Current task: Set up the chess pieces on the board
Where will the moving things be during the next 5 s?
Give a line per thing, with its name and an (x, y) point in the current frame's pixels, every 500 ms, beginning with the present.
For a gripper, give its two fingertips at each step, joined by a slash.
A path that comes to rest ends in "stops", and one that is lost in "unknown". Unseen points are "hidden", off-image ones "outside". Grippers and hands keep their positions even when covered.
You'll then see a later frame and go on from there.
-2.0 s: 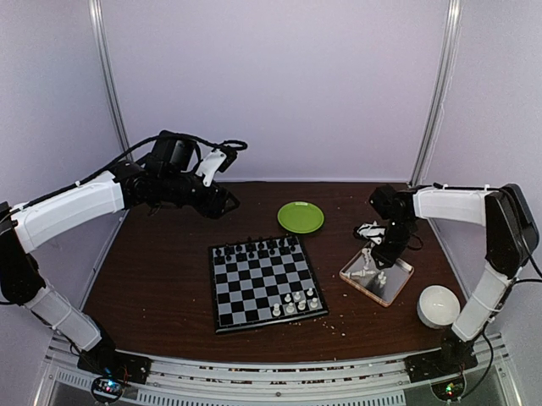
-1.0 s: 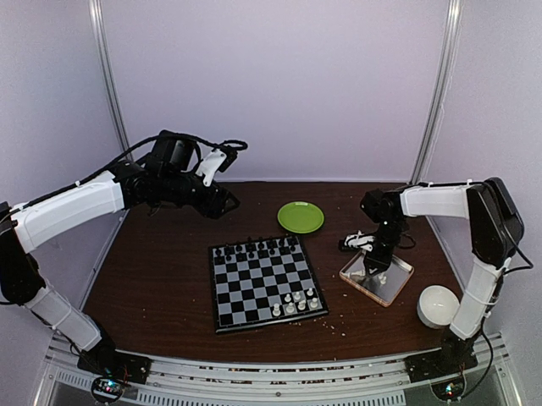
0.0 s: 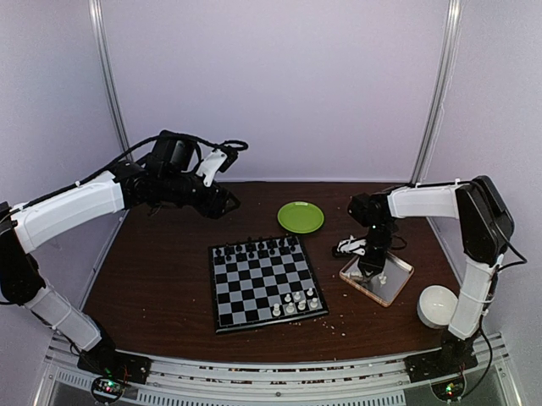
white chess knight: (356, 274) (356, 275) (360, 270) (359, 247) (352, 242) (351, 243) (351, 243) (352, 242) (345, 242) (281, 250) (238, 302)
white chess bishop: (367, 274) (365, 276) (368, 273) (365, 251) (358, 247) (357, 248) (357, 247) (358, 244) stops
robot's left gripper: (225, 194)/(239, 205) (226, 192)/(240, 204) (226, 192)/(241, 204) (249, 206)/(263, 216) (310, 239)/(323, 243) (336, 228)/(347, 227) (348, 237)/(356, 237) (351, 240)/(355, 239) (346, 241)/(347, 241) (279, 238)/(280, 239) (231, 304)/(232, 306)
robot's right gripper: (367, 278)/(368, 272) (367, 282)/(369, 276) (369, 281)/(370, 279) (369, 256)/(370, 254) (360, 253)/(361, 251) (359, 255)/(360, 254) (359, 254)/(359, 252) (360, 250)/(361, 248) stops

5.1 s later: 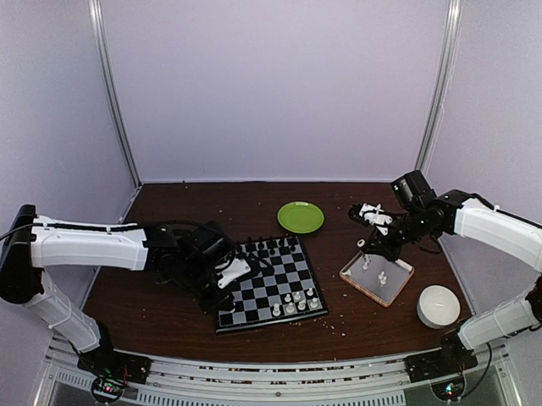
white chess bishop: (362, 243) (362, 243) (362, 243) (362, 244) (362, 244) (362, 245) (362, 246) (357, 246) (337, 239) (329, 246) hidden
robot's left gripper: (230, 307)/(231, 308) (233, 313)/(234, 315) (238, 313)/(239, 315) (236, 313)/(238, 317) (235, 312)/(238, 318) (238, 314)/(238, 316) (235, 316)/(236, 317) (229, 304)/(235, 315) (291, 222)/(305, 232) (317, 233)/(328, 233) (324, 241)/(333, 239)
robot's right gripper: (364, 250)/(364, 248) (364, 249)/(365, 248) (365, 250)/(366, 248) (365, 251)/(366, 249) (365, 251)/(366, 249) (365, 252)/(366, 250) (365, 252)/(365, 251) (362, 253)/(363, 251) (339, 249)/(339, 248) (333, 253)/(334, 251) (334, 246)/(335, 245)

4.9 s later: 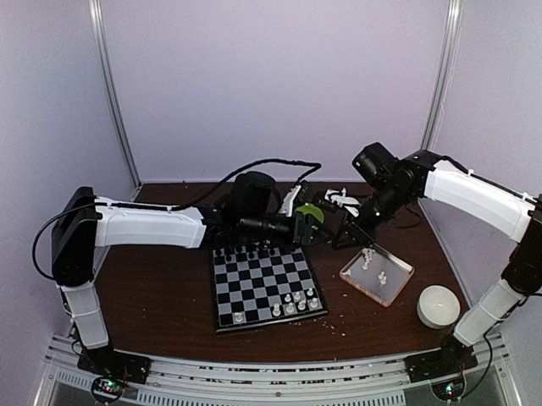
white chess bishop: hidden (336, 235) hidden hidden (338, 242) (333, 240) (323, 226) (322, 217) (322, 210) stops
robot's left gripper: (323, 238)/(333, 236) (329, 242)/(337, 240) (336, 237)/(342, 234) (336, 238)/(341, 236) (339, 239)/(342, 238) (323, 235)/(325, 233) (316, 219)/(317, 218) (314, 207)/(316, 206) (315, 204)/(316, 203) (315, 203)/(316, 200) (297, 215)/(303, 211)
robot's right gripper: (334, 247)/(334, 245) (337, 244)/(338, 242) (340, 245)/(340, 243) (340, 246)/(341, 244) (342, 247)/(342, 245) (346, 230)/(348, 221) (327, 220)/(330, 222) (321, 214)/(321, 222) (322, 206)/(321, 212) (323, 208)/(323, 210) (330, 210)/(330, 211)

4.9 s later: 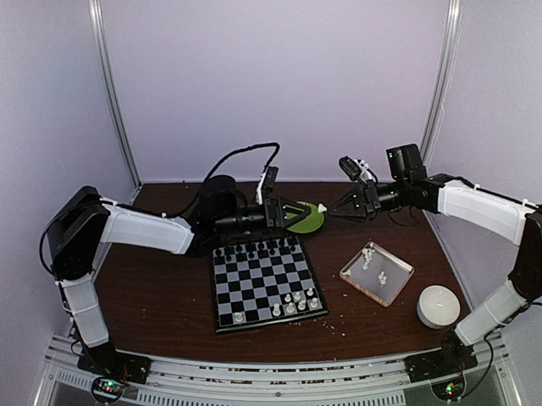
white chess bishop: (324, 209) hidden hidden hidden hidden hidden hidden hidden hidden hidden (251, 314)
robot's left gripper: (304, 214)/(309, 209) (228, 154)/(244, 159) (152, 158)/(172, 161) (151, 156)/(170, 159) (149, 155)/(169, 157) (149, 155)/(169, 157) (150, 155)/(170, 158) (150, 155)/(170, 158) (151, 155)/(170, 158) (151, 155)/(171, 158) (156, 158)/(176, 162)
robot's right gripper: (329, 211)/(329, 212) (319, 233)/(320, 231) (276, 284)/(276, 281) (259, 302)/(258, 299) (257, 309)/(256, 305) (258, 313)/(257, 309) (256, 314)/(255, 309) (254, 313)/(253, 309) (253, 313)/(252, 309) (254, 316)/(251, 307) (277, 285)/(274, 272)

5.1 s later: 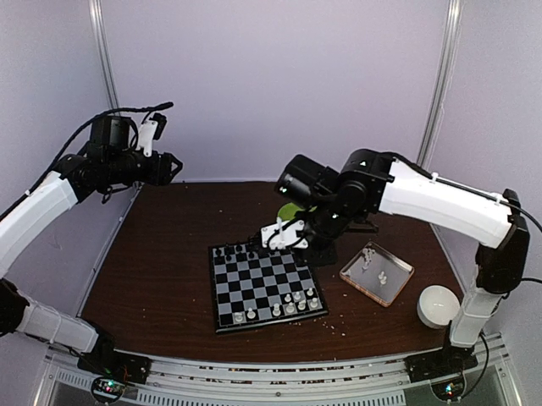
white chess queen: (366, 255) (366, 255) (366, 255) (366, 255) (366, 255) (368, 255) hidden (357, 245) (341, 274) (345, 278) hidden
white chess pawn: (371, 253) hidden (371, 253) hidden hidden (379, 256) (383, 264) (378, 270) hidden hidden hidden
robot's left gripper: (163, 162)/(182, 166) (176, 169)/(192, 173) (177, 169)/(193, 173) (177, 169)/(193, 173) (177, 169)/(193, 173) (178, 170)/(193, 174) (185, 171)/(200, 175) (250, 231)/(254, 254) (316, 251)/(311, 274) (334, 269)/(326, 290) (339, 275)/(333, 291)
robot's right gripper: (299, 264)/(298, 253) (374, 251)/(377, 242) (378, 259)/(382, 254) (364, 253)/(368, 249) (365, 258)/(369, 253) (369, 260)/(373, 254) (376, 260)/(378, 258) (362, 252)/(363, 251) (348, 282)/(347, 281) (346, 291)/(345, 290) (346, 292)/(345, 291)

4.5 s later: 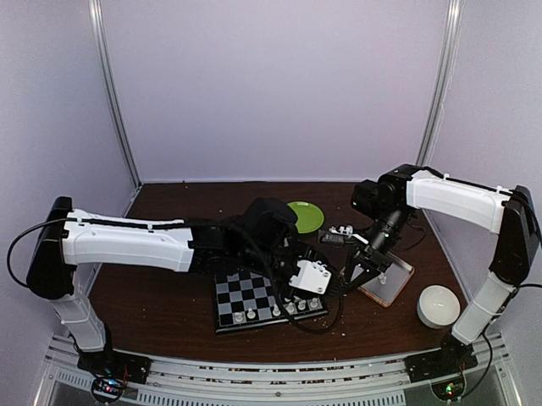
white chess queen: (346, 278) hidden hidden hidden (332, 251) (330, 227) (328, 221) (325, 224) (317, 228) (281, 262) (263, 299)
robot's left gripper: (334, 270)/(327, 291) (339, 275)/(333, 290) (339, 277)/(335, 288) (340, 274)/(338, 282) (326, 245)/(329, 252) (326, 220)/(330, 225) (327, 222)/(330, 227) (324, 219)/(331, 228) (233, 162)/(252, 175) (163, 160)/(183, 165) (148, 151)/(168, 155)
robot's right gripper: (346, 292)/(345, 290) (346, 292)/(345, 291) (345, 291)/(344, 290) (351, 286)/(349, 281) (366, 237)/(368, 208) (344, 232)/(344, 215) (328, 226)/(328, 217) (328, 222)/(328, 220) (333, 210)/(333, 207) (280, 265)/(280, 262) (257, 304)/(257, 301)

